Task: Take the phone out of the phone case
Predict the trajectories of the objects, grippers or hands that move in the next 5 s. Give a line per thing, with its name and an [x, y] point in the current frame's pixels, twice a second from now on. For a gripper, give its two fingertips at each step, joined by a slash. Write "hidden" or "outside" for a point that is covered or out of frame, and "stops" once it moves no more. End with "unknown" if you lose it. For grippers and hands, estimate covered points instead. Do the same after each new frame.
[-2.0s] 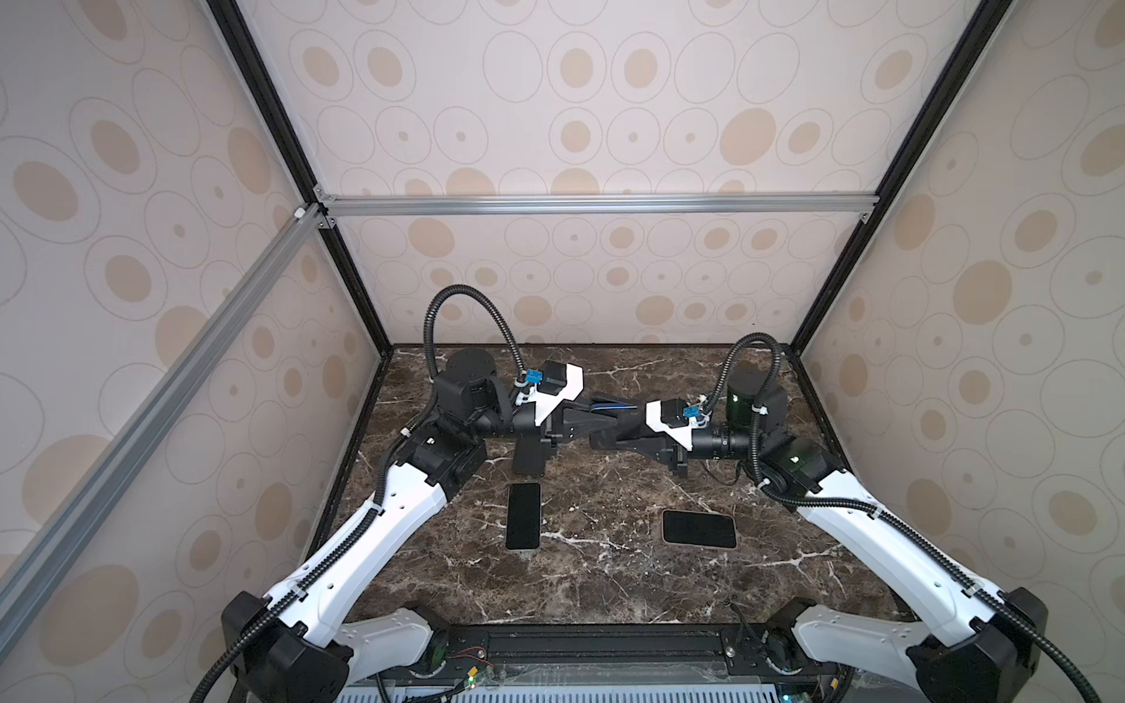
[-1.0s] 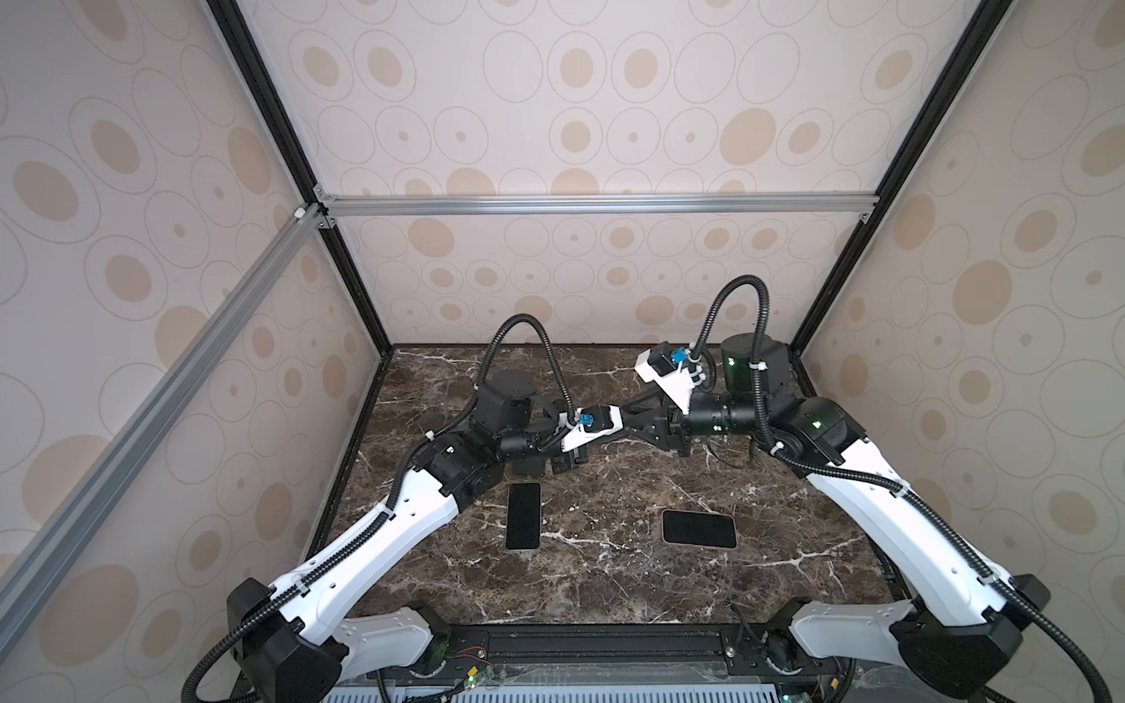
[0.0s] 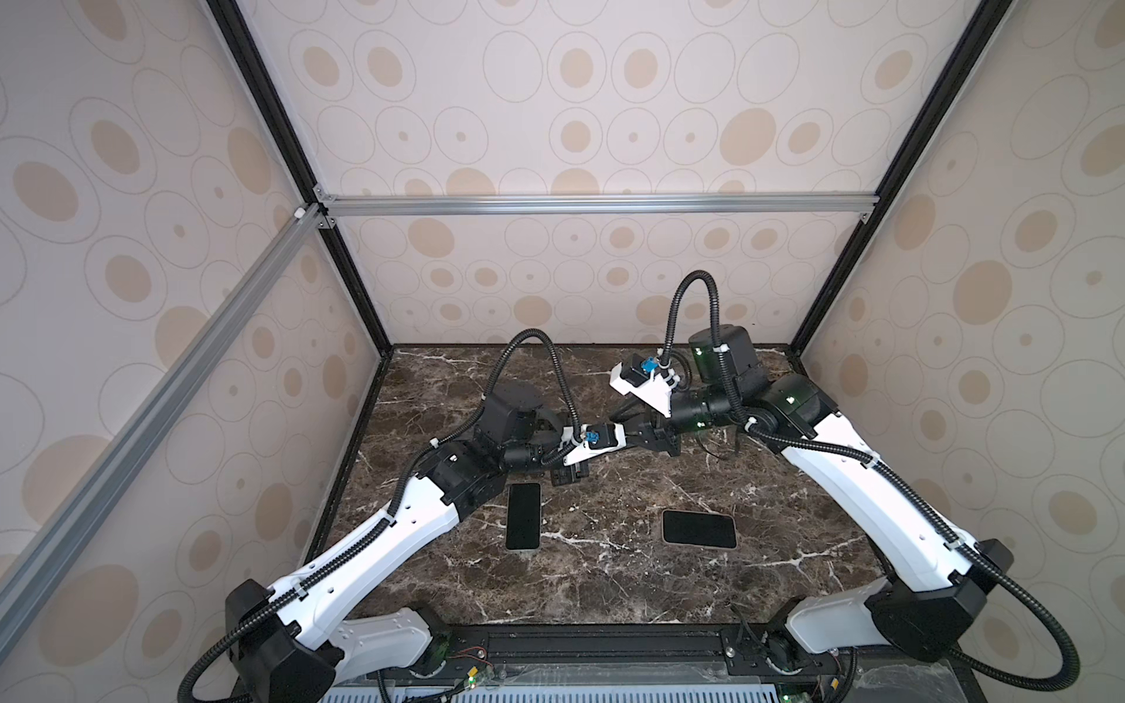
blue-edged phone: [608, 441] [606, 446] [600, 445] [593, 456] [591, 480] [587, 501] [578, 508] stops
black phone case: [610, 438] [608, 441] [616, 430] [631, 426] [639, 445] [644, 464] [642, 483] [631, 489] stops
robot's left gripper: [617, 448]/[618, 452] [615, 453]/[615, 456] [615, 448]/[616, 452] [603, 435]/[604, 438] [590, 465]/[592, 465] [590, 483]/[591, 482] [581, 488]/[583, 488] [580, 486]/[581, 486] [577, 486]/[581, 484] [565, 494]/[575, 489] [556, 480]/[572, 476]
robot's right gripper: [609, 435]/[610, 420] [609, 436]/[610, 429] [627, 410]/[628, 409] [653, 409]/[654, 408] [667, 421]/[669, 420] [664, 448]/[665, 448] [662, 463]/[663, 464] [655, 468]/[657, 469] [650, 473]/[652, 473] [647, 475]/[649, 476] [659, 463]/[661, 463]

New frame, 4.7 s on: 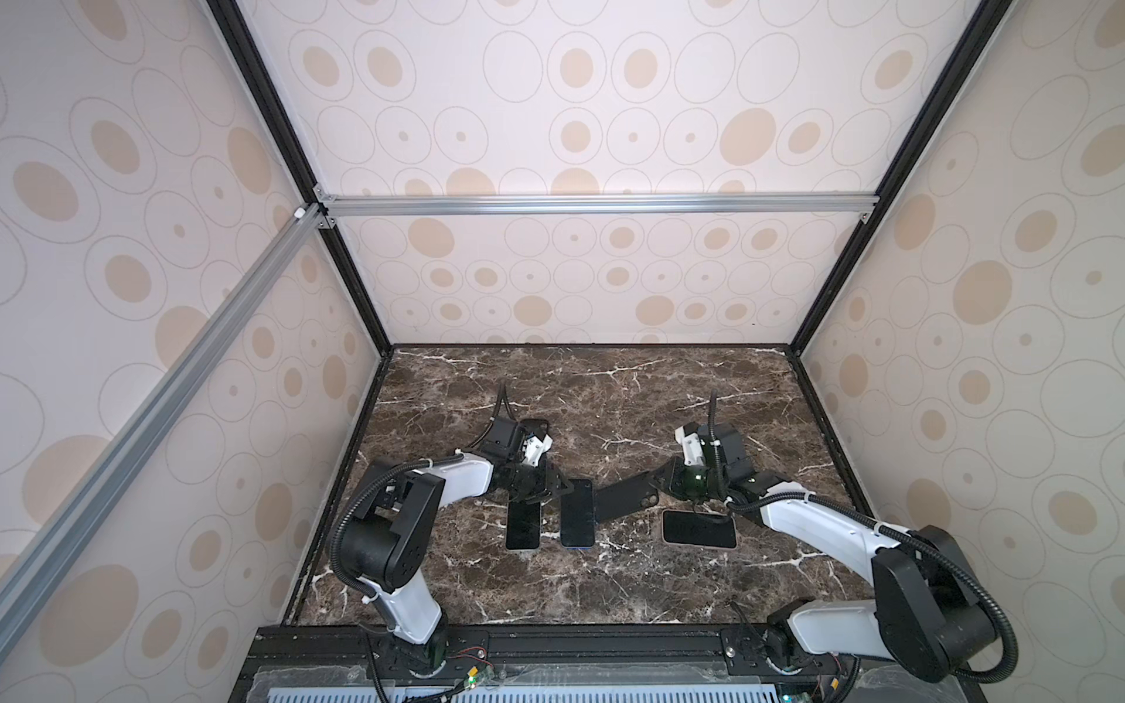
black phone case: [624, 496] [625, 490] [627, 485] [628, 483] [614, 470] [583, 442] [570, 432] [574, 440] stops
robot's left gripper: [563, 494]/[574, 489] [560, 446]/[577, 451] [606, 451]/[619, 473] [616, 469]/[620, 477] [610, 461]/[611, 461] [576, 432]/[576, 432] [559, 431]/[559, 431] [562, 438]/[563, 438] [570, 427]/[580, 426] [602, 432]/[614, 436] [612, 440]/[625, 446]
robot's right gripper: [649, 477]/[651, 478] [657, 444]/[659, 443] [643, 450]/[644, 449] [641, 454]/[642, 453] [633, 450]/[656, 441] [646, 428]/[685, 429] [634, 447]/[673, 446] [631, 460]/[671, 457] [659, 465]/[704, 465] [688, 495]/[732, 506] [694, 519]/[739, 540]

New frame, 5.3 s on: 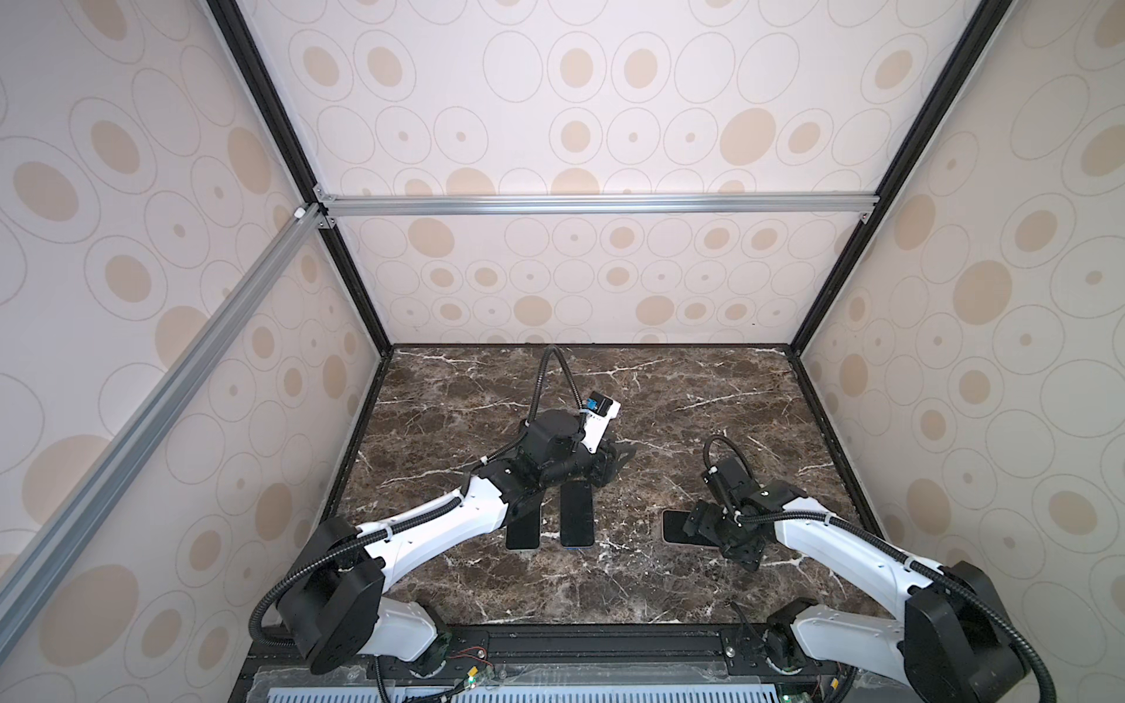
black phone: [700, 529] [700, 529] [697, 512] [692, 498] [689, 485] [689, 484] [689, 483] [690, 485] [692, 489] [690, 486] [687, 479]
pink phone case: [700, 529] [700, 529] [697, 512] [692, 498] [689, 485] [689, 484] [689, 483] [690, 485] [692, 489] [690, 486] [687, 479]
robot's left gripper: [621, 443]/[638, 454] [609, 434]/[628, 447] [595, 432]/[614, 443] [592, 436]/[612, 447] [598, 445]/[617, 456] [583, 441]/[621, 451] [586, 439]/[625, 450] [602, 449]/[638, 461] [638, 472]/[662, 478] [669, 493]/[685, 496] [675, 498]/[678, 499]
robot's right gripper: [692, 530]/[733, 557] [687, 523]/[724, 553] [673, 503]/[712, 527] [672, 487]/[708, 512] [676, 463]/[709, 490] [675, 462]/[710, 486] [676, 468]/[710, 486] [677, 468]/[706, 483] [686, 469]/[710, 489] [685, 465]/[705, 486] [683, 455]/[700, 478]

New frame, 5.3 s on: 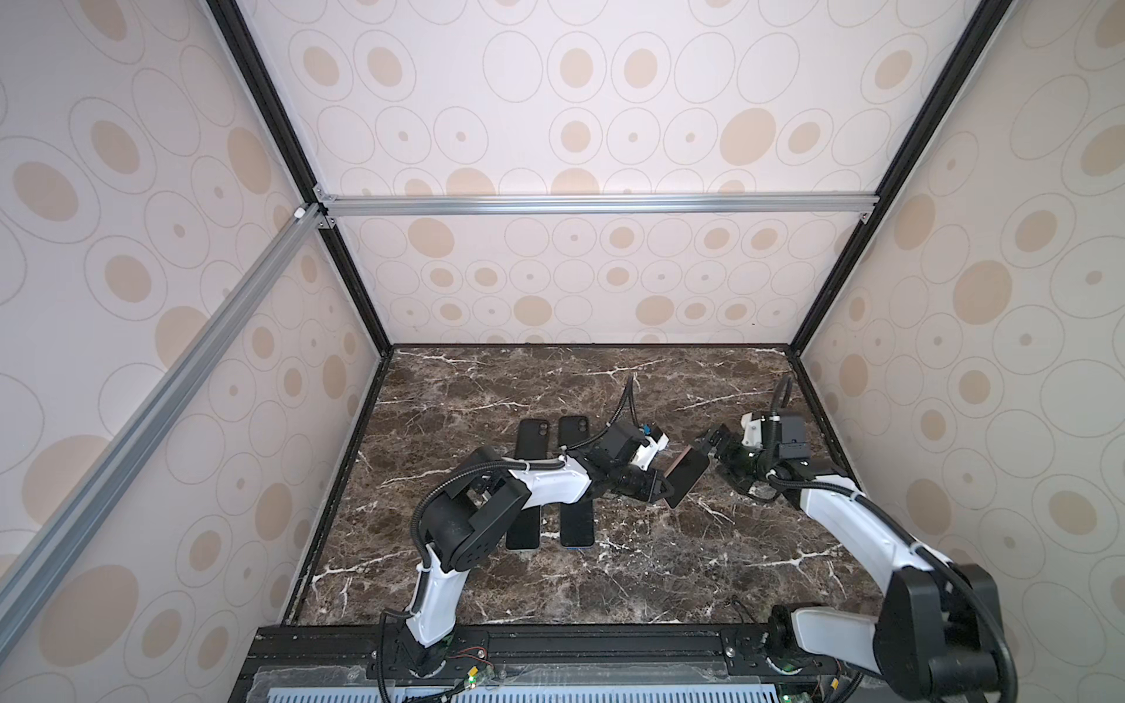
black phone: [686, 475] [663, 393] [638, 373] [643, 397] [641, 414] [640, 424] [637, 421] [634, 417] [630, 412] [627, 410] [614, 366]
pink phone case: [686, 475] [663, 393] [638, 373] [643, 397] [641, 412] [640, 422] [637, 420] [634, 415] [630, 410] [627, 408] [614, 366]
robot's left gripper: [673, 492]/[675, 492] [652, 409]/[654, 410] [614, 399]/[616, 401] [615, 425]/[616, 429] [613, 441]/[613, 446] [613, 442]/[613, 446] [613, 441]/[613, 446] [611, 436]/[612, 441] [609, 431]/[609, 435] [603, 425]/[604, 430] [592, 397]/[593, 401]
robot's right gripper: [690, 440]/[715, 468] [721, 385]/[753, 397] [710, 370]/[731, 360] [699, 378]/[700, 345] [680, 406]/[668, 371] [666, 423]/[656, 390] [659, 414]/[654, 397] [657, 405]/[652, 393] [650, 395]/[646, 384] [646, 370]/[646, 363] [680, 371]/[699, 349]

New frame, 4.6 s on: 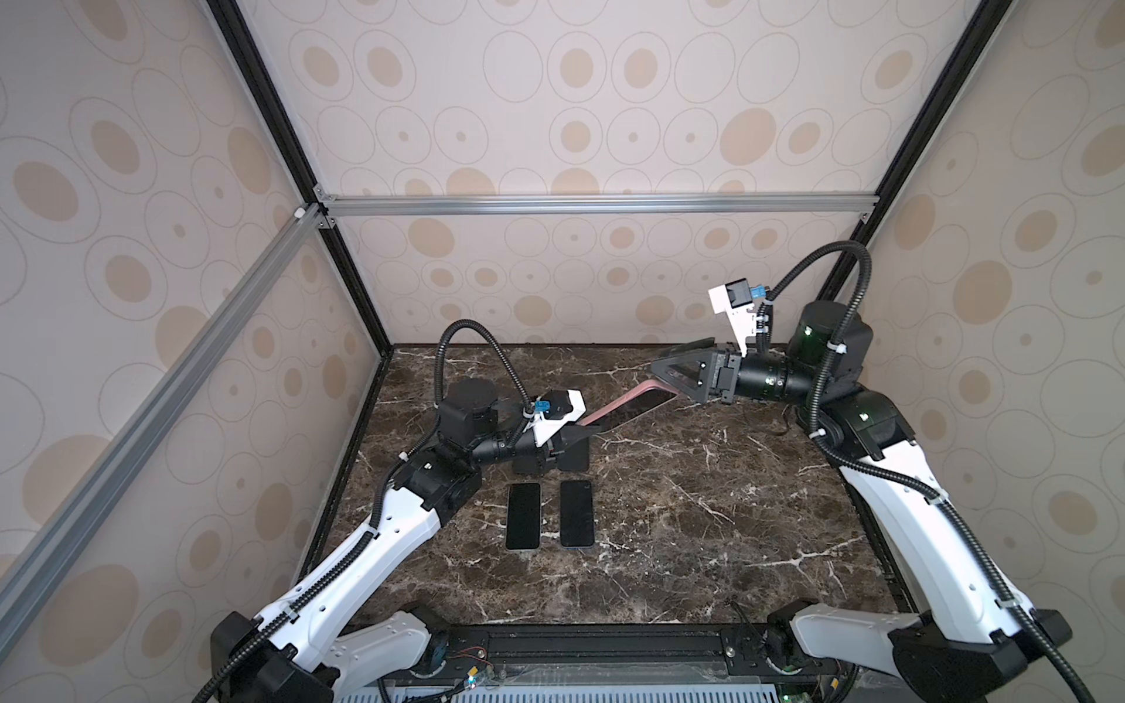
black phone: [626, 409] [612, 355] [611, 352] [611, 353] [614, 359] [619, 360] [629, 364] [633, 367] [632, 370] stops
pink phone case: [626, 408] [612, 355] [611, 352] [611, 353] [614, 359] [619, 360] [629, 363] [633, 365] [632, 369] stops
robot's left gripper: [599, 426]/[600, 431] [594, 392]/[595, 395] [594, 388]/[594, 391] [596, 397]/[596, 400] [599, 403]/[598, 406] [592, 376]/[597, 397] [583, 358]/[596, 386] [610, 372]/[618, 390] [612, 360]/[623, 377] [608, 351]/[624, 371] [609, 351]/[622, 367]
robot's right gripper: [652, 365]/[656, 356] [670, 378]/[684, 353] [626, 405]/[626, 377] [610, 406]/[610, 388] [606, 401]/[606, 393] [614, 401]/[615, 396] [631, 398]/[633, 393] [634, 392]/[636, 388] [636, 399]/[638, 395] stops

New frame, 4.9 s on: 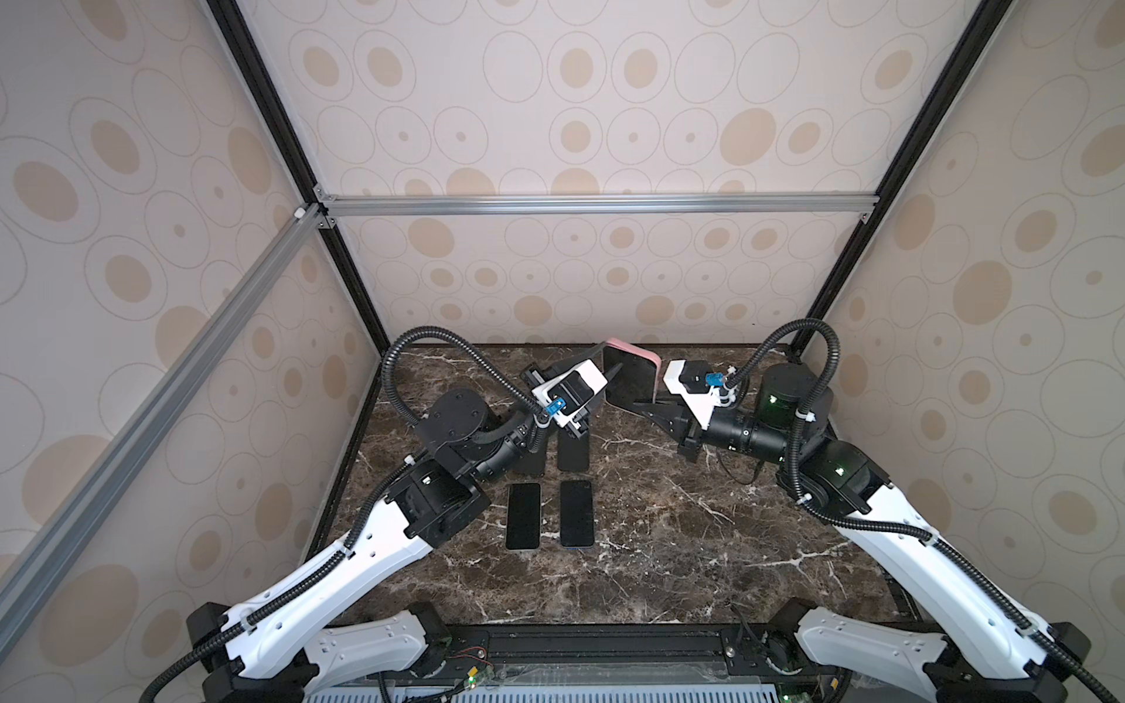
black phone: [631, 376] [631, 378] [633, 380] [637, 381] [638, 381] [638, 383] [639, 385] [642, 393] [647, 406] [644, 416] [642, 422]
pink phone case: [631, 374] [631, 376] [633, 378] [637, 380] [639, 380] [640, 381] [641, 381] [644, 390] [649, 402] [645, 412] [643, 418]
robot's left gripper: [609, 351]/[622, 368] [608, 349]/[621, 365] [611, 353]/[622, 366] [620, 355]/[629, 369] [622, 358]/[631, 373] [622, 361]/[632, 382] [625, 362]/[633, 383] [633, 373]/[638, 394] [633, 384]/[636, 404] [632, 401]/[632, 420] [625, 382]/[627, 400]
robot's right gripper: [635, 404]/[637, 399] [634, 406]/[635, 402] [635, 408]/[636, 404] [637, 407]/[639, 403] [641, 408]/[643, 404] [642, 411]/[643, 407] [642, 411]/[644, 407] [650, 419]/[651, 415] [657, 433]/[658, 429] [661, 452]/[662, 448] [640, 438]/[641, 434]

